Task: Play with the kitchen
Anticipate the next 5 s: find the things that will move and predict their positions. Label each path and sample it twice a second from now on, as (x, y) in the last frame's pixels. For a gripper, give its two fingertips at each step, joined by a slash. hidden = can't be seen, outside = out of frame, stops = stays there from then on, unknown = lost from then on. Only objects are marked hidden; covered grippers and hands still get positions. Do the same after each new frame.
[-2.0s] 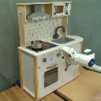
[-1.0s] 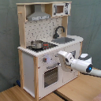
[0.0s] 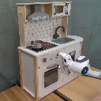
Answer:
white oven door with window and gray handle: (51, 77) (51, 77) (51, 77) (51, 77) (51, 77) (52, 78) (53, 79) (54, 80) (56, 82) stops
gripper: (56, 57)/(57, 65) (56, 60)/(57, 67) (54, 61)/(55, 69) (54, 61)/(55, 69) (55, 65)/(55, 65) (55, 65)/(55, 65) (57, 66)/(57, 66) (59, 68)/(59, 68) (60, 71)/(60, 71) (61, 69)/(60, 73) (62, 67)/(61, 75)

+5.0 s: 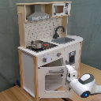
gripper: (62, 67)/(61, 75) (65, 66)/(63, 74) (66, 60)/(64, 69) (66, 56)/(65, 64) (67, 51)/(67, 60) (67, 47)/(68, 55) (68, 44)/(70, 52) (68, 42)/(71, 50) (69, 41)/(73, 48) (70, 41)/(75, 48) (72, 43)/(78, 49)

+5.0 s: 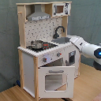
gripper: (72, 43)/(78, 49) (74, 44)/(81, 50) (75, 46)/(82, 52) (75, 48)/(82, 52) (73, 50)/(81, 54) (70, 53)/(78, 57) (67, 55)/(75, 58) (65, 56)/(73, 59) (62, 58)/(71, 61) (61, 61)/(70, 63) (61, 63)/(69, 64)

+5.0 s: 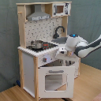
white oven door with window and gray handle: (56, 82) (56, 82) (56, 82) (56, 82) (56, 82) (56, 82) (56, 82) (57, 82) (57, 83) (57, 84) (56, 86)
gripper: (61, 63)/(69, 64) (61, 64)/(69, 65) (61, 66)/(69, 66) (65, 66)/(65, 66) (65, 67)/(65, 67) (65, 69)/(65, 69) (64, 70)/(64, 70) (63, 72)/(63, 72) (62, 74)/(62, 74) (61, 75)/(61, 75) (60, 77)/(60, 77)

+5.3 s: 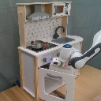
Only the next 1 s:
gripper: (59, 75)/(59, 75) (54, 73)/(63, 75) (54, 71)/(63, 74)

